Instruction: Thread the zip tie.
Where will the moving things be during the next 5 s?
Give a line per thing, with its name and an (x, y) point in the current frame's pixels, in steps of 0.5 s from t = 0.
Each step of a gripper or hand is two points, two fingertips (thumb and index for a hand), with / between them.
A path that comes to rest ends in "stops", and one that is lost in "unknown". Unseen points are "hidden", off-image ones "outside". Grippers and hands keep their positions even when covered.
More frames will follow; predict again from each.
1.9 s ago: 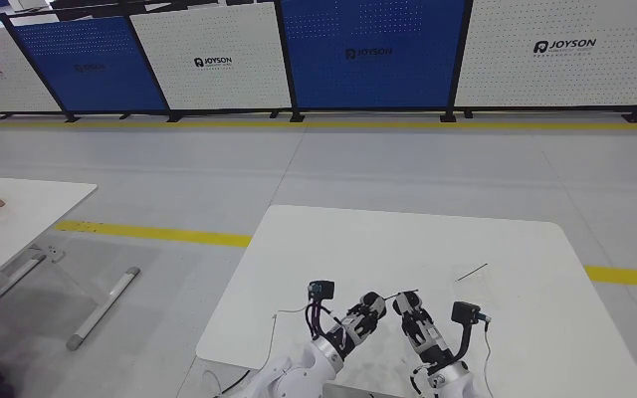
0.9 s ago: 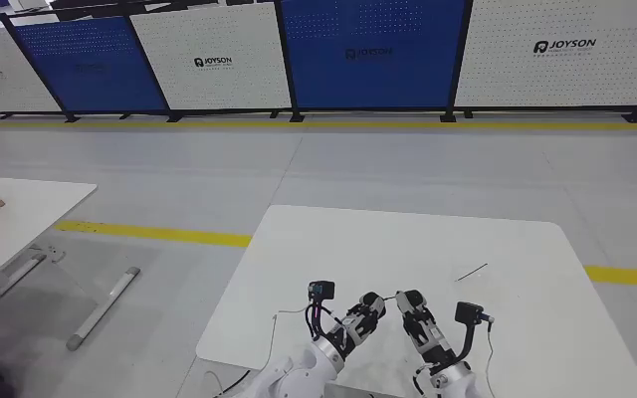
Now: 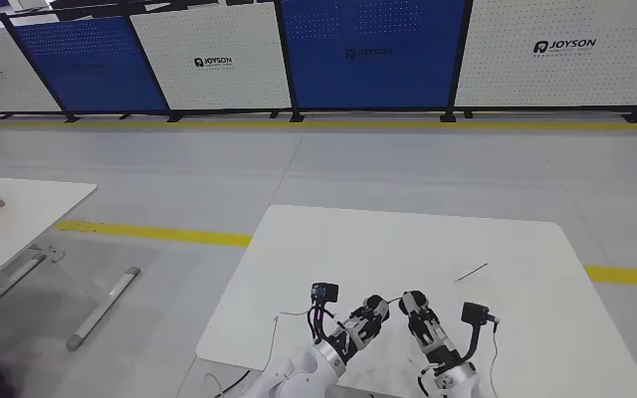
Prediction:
black zip tie: (384, 303) (383, 303) (382, 302) (381, 301) (366, 284) (366, 283) (367, 282) (365, 278) (375, 286) (379, 289) (381, 291)
black zip tie: (402, 298) (402, 298) (401, 298) (401, 298) (398, 280) (399, 278) (402, 273) (400, 270) (411, 280) (415, 283) (417, 287)
robot's left gripper: (388, 299)/(388, 299) (389, 300)/(390, 300) (379, 294)/(386, 294) (384, 297)/(385, 297) (371, 279)/(371, 279) (371, 277)/(371, 277) (374, 276)/(374, 276) (373, 276)/(373, 275) (382, 281)/(382, 280) (386, 283)/(386, 283) (388, 286)/(388, 286)
robot's right gripper: (403, 292)/(403, 292) (405, 292)/(405, 292) (408, 291)/(408, 291) (407, 291)/(408, 291) (402, 298)/(423, 299) (416, 294)/(442, 298) (404, 301)/(448, 298) (401, 314)/(442, 300) (401, 307)/(443, 295) (395, 300)/(420, 293) (392, 299)/(411, 292)

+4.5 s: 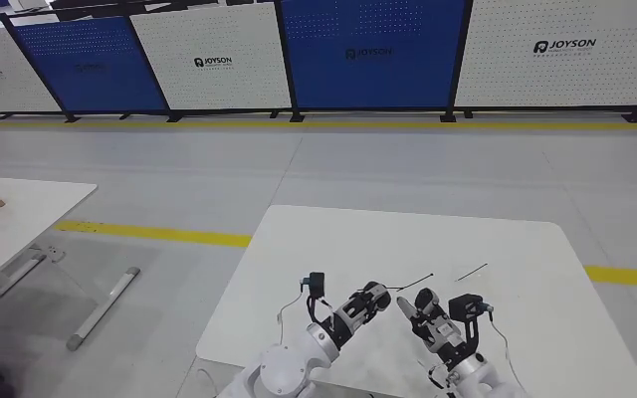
black zip tie: (379, 289) (381, 291) (382, 294) (382, 295) (381, 293) (382, 294) (384, 297) (386, 297) (388, 298) (388, 296) (372, 284)
black zip tie: (415, 283) (417, 287) (413, 291) (413, 292) (416, 288) (420, 289) (414, 293) (410, 294) (406, 296) (403, 296) (388, 287)
robot's left gripper: (386, 283)/(386, 283) (388, 286)/(388, 286) (389, 289)/(389, 289) (389, 290)/(389, 290) (388, 288)/(388, 288) (390, 289)/(390, 289) (391, 292)/(392, 292) (393, 292)/(393, 292) (397, 294)/(397, 293) (402, 298)/(402, 298) (377, 272)/(377, 272)
robot's right gripper: (395, 300)/(420, 293) (392, 299)/(411, 292) (390, 297)/(408, 291) (398, 292)/(399, 292) (390, 299)/(401, 294) (390, 298)/(402, 293) (397, 294)/(398, 294) (396, 295)/(396, 295) (394, 297)/(394, 296) (394, 297)/(395, 297) (404, 296)/(430, 288)

